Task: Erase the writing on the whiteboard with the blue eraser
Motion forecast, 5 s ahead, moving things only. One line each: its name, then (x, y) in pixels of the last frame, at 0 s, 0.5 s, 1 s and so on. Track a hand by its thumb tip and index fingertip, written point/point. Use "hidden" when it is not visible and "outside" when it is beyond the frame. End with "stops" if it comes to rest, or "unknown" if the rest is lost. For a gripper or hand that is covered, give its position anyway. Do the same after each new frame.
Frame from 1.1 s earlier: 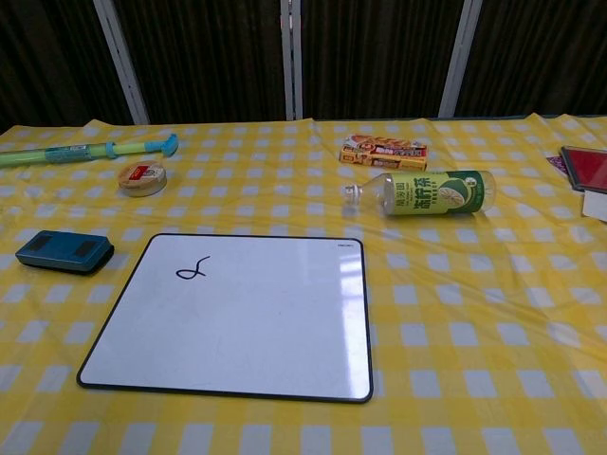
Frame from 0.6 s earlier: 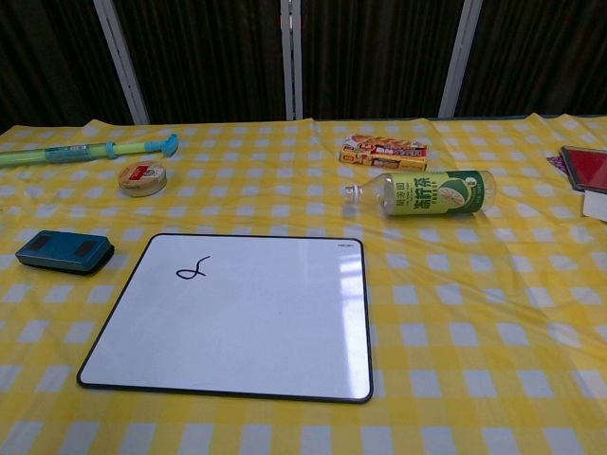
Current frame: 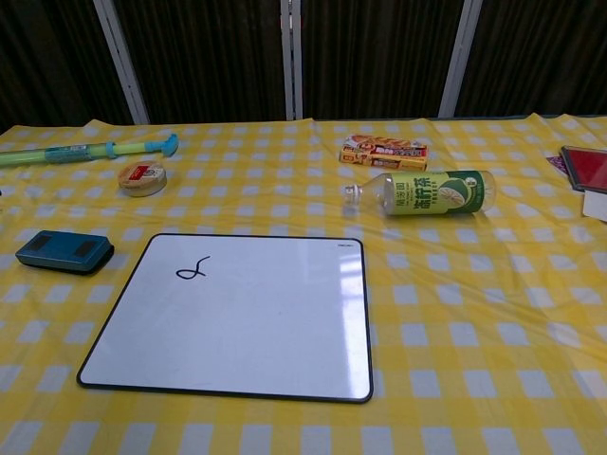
blue whiteboard eraser: (65, 252) (65, 252) (65, 252) (67, 250) (84, 237) (152, 223) (234, 282) (221, 284) (179, 266) (220, 277) (258, 283)
left robot hand: outside (21, 264)/(71, 222) (40, 276)/(88, 222) (54, 276)/(93, 233) (82, 254)/(108, 223) (147, 242)/(171, 206) (228, 304)/(254, 264) (221, 307)/(244, 268) (180, 287)/(201, 251) (219, 298)/(242, 262) (256, 306)/(281, 269)

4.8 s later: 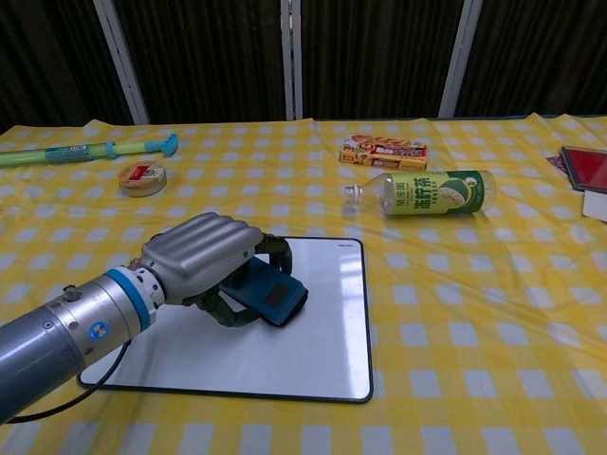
blue whiteboard eraser: (263, 291) (243, 272) (201, 259) (213, 268) (246, 290) (226, 278) (199, 254) (222, 255) (251, 265) (224, 242) (117, 204)
left robot hand: (260, 314)/(285, 277) (241, 294)/(265, 257) (203, 280)/(223, 244) (211, 290)/(236, 254) (245, 312)/(271, 275) (226, 298)/(248, 263) (201, 275)/(220, 240) (222, 275)/(243, 241) (249, 286)/(272, 251) (221, 264)/(243, 226) (120, 226)/(138, 187)

